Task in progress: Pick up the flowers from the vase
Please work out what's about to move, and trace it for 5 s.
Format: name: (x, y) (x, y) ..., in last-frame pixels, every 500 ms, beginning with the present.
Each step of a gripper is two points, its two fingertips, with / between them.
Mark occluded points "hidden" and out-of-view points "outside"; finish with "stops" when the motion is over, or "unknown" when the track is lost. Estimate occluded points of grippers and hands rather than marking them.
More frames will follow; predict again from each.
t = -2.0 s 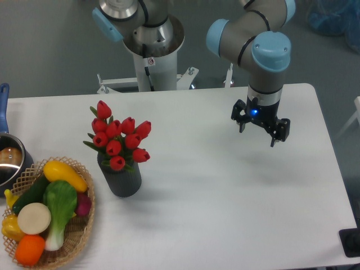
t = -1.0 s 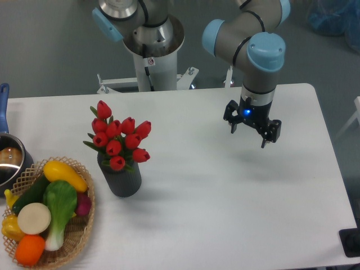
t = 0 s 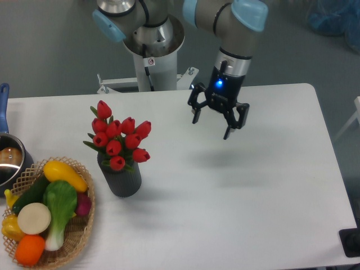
red tulip bouquet: (119, 142) (119, 142) (119, 142) (119, 142) (119, 142) (119, 142) (117, 143) (116, 142) (116, 140) (116, 135) (114, 128)
gripper: (227, 137)/(198, 123) (202, 133)/(175, 118) (183, 138)/(156, 120) (165, 141)/(139, 120) (151, 153)/(128, 129) (142, 158)/(120, 132) (129, 158)/(119, 145) (125, 154)/(121, 150) (125, 153)/(121, 148) (126, 149)/(122, 144) (122, 139)/(117, 134)

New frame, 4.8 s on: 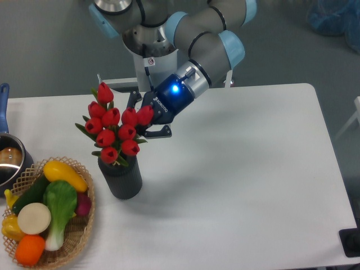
red tulip bouquet: (115, 130) (112, 123) (115, 119) (119, 114) (128, 109) (138, 104) (153, 99) (188, 98) (222, 117) (256, 119) (272, 124)
dark ribbed cylindrical vase: (120, 174) (119, 173) (116, 171) (114, 170) stops
gripper: (123, 141)/(119, 136) (120, 135)/(116, 130) (120, 131)/(115, 126) (128, 129)/(123, 124) (132, 125)/(127, 119) (147, 117)/(141, 111) (152, 114)/(146, 108) (194, 109)/(187, 103) (227, 124)/(219, 121) (271, 122)/(263, 120) (290, 124)/(281, 122)

